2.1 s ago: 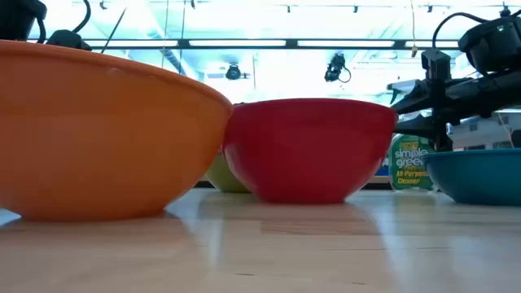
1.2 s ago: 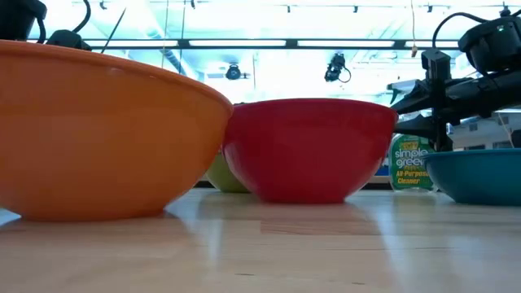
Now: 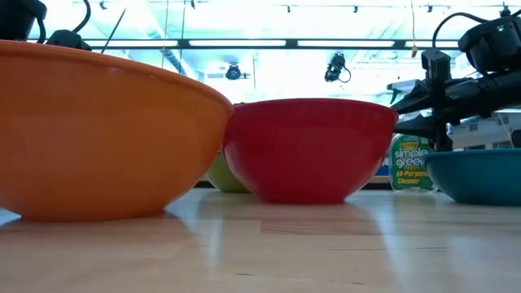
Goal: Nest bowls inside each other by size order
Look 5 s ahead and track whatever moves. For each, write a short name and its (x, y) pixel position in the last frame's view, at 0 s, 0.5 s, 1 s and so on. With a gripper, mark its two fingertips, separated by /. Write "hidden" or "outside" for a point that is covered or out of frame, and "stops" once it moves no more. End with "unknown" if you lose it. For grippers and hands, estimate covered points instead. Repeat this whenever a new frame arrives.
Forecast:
orange bowl: (96, 129) (96, 129) (96, 129) (96, 129) (96, 129) (96, 129) (96, 129) (96, 129) (96, 129) (96, 129) (85, 131)
robot's left gripper: (126, 111)/(127, 102) (134, 87)/(134, 74) (136, 42)/(133, 24) (134, 33)/(130, 14) (126, 16)/outside (129, 25)/(130, 8) (145, 41)/(154, 25) (162, 64)/(170, 47) (125, 80)/(119, 61) (99, 72)/(83, 48) (111, 57)/(95, 32)
robot's right gripper: (380, 116)/(383, 128) (380, 116)/(383, 128) (380, 115)/(383, 128) (376, 87)/(377, 100) (384, 68)/(384, 80) (360, 33)/(362, 45) (344, 62)/(353, 68) (332, 84)/(339, 91) (295, 53)/(301, 64) (197, 6)/(216, 30) (248, 42)/(282, 61)

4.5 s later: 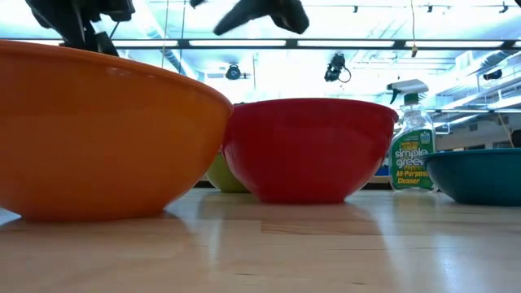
orange bowl: (96, 129) (85, 131) (74, 133) (69, 134) (77, 132) (118, 121) (152, 109) (167, 102) (162, 63) (209, 9) (298, 54)
robot's left gripper: (99, 72)/(83, 48) (111, 57)/(95, 32) (136, 59)/(126, 40) (134, 62)/(125, 42) (134, 62)/(125, 42) (135, 62)/(125, 43) (135, 61)/(126, 43) (135, 61)/(126, 43) (135, 61)/(126, 43) outside outside
robot's right gripper: (197, 6)/(216, 30) (248, 42)/(282, 61) (178, 87)/(243, 125) (137, 55)/(187, 96) (177, 102)/(221, 129) (221, 115)/(285, 138) (279, 106)/(356, 129) (331, 115)/(342, 118) (318, 100)/(318, 100) (333, 15)/(334, 15) (364, 63)/(365, 63)

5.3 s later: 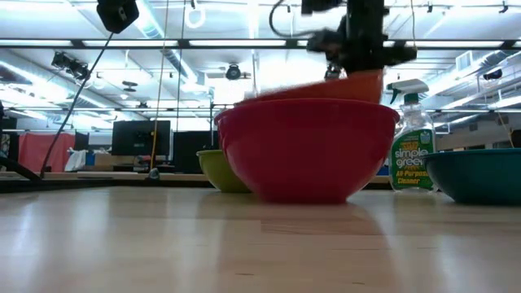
large red bowl: (307, 148) (304, 148) (305, 148) (305, 147) (305, 147) (305, 147) (305, 147) (305, 147) (308, 147) (320, 145) (331, 143)
green bowl: (237, 170) (237, 170) (237, 170) (237, 170) (237, 170) (237, 170) (237, 170) (237, 170) (238, 170) (241, 166) (231, 155)
robot's left gripper: outside outside outside outside (146, 27)/(141, 2) (153, 31)/(149, 10) (178, 65)/(185, 50) (187, 75)/(198, 60) (188, 74)/(198, 59) stops
robot's right gripper: (359, 102)/(360, 103) (355, 130)/(356, 130) (354, 136)/(361, 137) (359, 102)/(378, 105) (347, 72)/(364, 76) (323, 104)/(338, 108) (293, 119)/(306, 125) (274, 143)/(286, 147) (274, 164)/(287, 168) (277, 163)/(278, 163) (263, 151)/(264, 152)

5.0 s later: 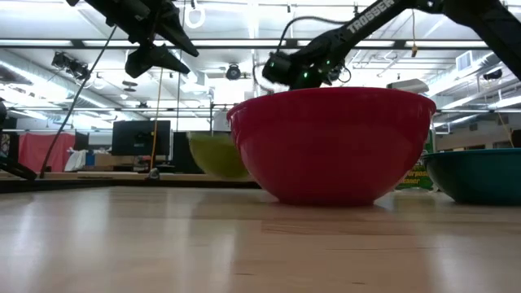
green bowl: (231, 155) (243, 77) (305, 67) hidden hidden hidden hidden hidden hidden hidden hidden
teal bowl: (484, 176) (484, 176) (484, 176) (484, 176) (484, 176) (484, 176) (484, 176) (479, 175) (475, 153) (473, 99) (433, 72)
robot's left gripper: (189, 71)/(197, 56) (183, 51)/(189, 34) (182, 54)/(189, 39) (182, 54)/(189, 39) (182, 54)/(189, 39) (182, 54)/(189, 39) (182, 55)/(189, 41) (182, 55)/(189, 41) (182, 55)/(189, 41) (188, 44)/(195, 29) (189, 43)/(195, 28)
robot's right gripper: (263, 151)/(264, 152) (263, 88)/(263, 89) (306, 88)/(306, 89) (329, 132)/(330, 133) (336, 120)/(339, 127) (378, 109)/(380, 115) (457, 156)/(455, 157) (466, 174)/(465, 175) (467, 165)/(467, 165) (465, 101)/(464, 102) (430, 72)/(429, 73)

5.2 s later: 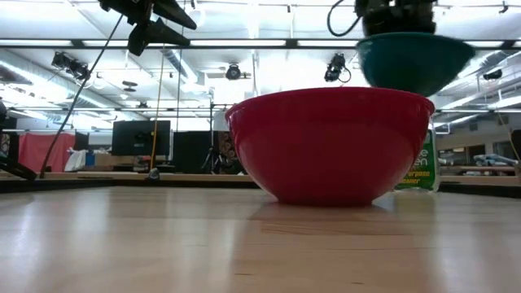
teal bowl: (414, 63) (360, 77) (319, 99) hidden hidden hidden hidden hidden hidden hidden hidden
robot's left gripper: (189, 43)/(195, 29) (188, 44)/(194, 30) (188, 45)/(194, 31) (187, 46)/(194, 32) (187, 45)/(194, 31) (188, 45)/(194, 30) (187, 48)/(194, 34) (189, 54)/(197, 40) stops
robot's right gripper: (407, 73)/(407, 74) (357, 83)/(357, 84) (328, 101)/(328, 102) (327, 126)/(327, 128) (333, 115)/(333, 120) (291, 122)/(291, 123) (298, 150)/(296, 147) (300, 172)/(298, 168) (300, 181)/(299, 179) (304, 174)/(304, 174) (305, 119)/(305, 119)

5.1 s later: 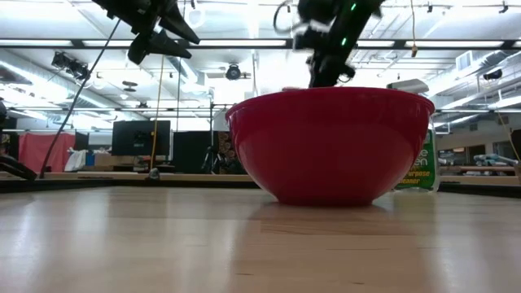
small red bowl: (306, 105) (316, 70) hidden hidden hidden hidden hidden hidden hidden hidden hidden
robot's left gripper: (190, 56)/(198, 43) (191, 57)/(199, 46) (191, 57)/(198, 46) (191, 57)/(198, 46) (190, 58)/(198, 47) (179, 47)/(184, 33) (155, 42)/(157, 24) (141, 42)/(142, 22) (141, 71)/(144, 52) (145, 111)/(149, 91) (144, 122)/(150, 110)
robot's right gripper: (306, 106)/(306, 106) (319, 66)/(318, 67) (344, 113)/(343, 113) (336, 137)/(330, 141) (341, 93)/(332, 104) (320, 38)/(324, 51) (347, 32)/(349, 44) (362, 50)/(362, 63) (377, 80)/(377, 93) (380, 81)/(379, 94) (380, 89)/(379, 101)

